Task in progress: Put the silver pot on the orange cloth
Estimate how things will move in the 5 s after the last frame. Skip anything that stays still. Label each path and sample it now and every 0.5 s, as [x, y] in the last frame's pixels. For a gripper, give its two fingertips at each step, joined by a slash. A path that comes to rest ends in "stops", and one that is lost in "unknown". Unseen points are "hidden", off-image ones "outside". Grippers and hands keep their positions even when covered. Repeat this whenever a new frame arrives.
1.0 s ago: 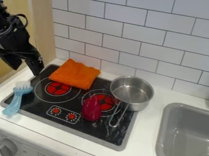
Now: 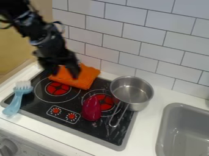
silver pot: [131, 94] [131, 94] [131, 94] [132, 95] [131, 99] [120, 93] [102, 78] [84, 64] [79, 65] [78, 70] [77, 73]
robot gripper: [54, 74]/[75, 79] [87, 74]/[108, 79] [103, 82]/[123, 88] [109, 90]/[121, 94] [112, 94]/[115, 95] [100, 89]/[104, 90] [83, 77]/[86, 78] [66, 64]/[69, 66] [61, 64]/[64, 65] [60, 67]/[63, 68] [55, 63]/[62, 65]

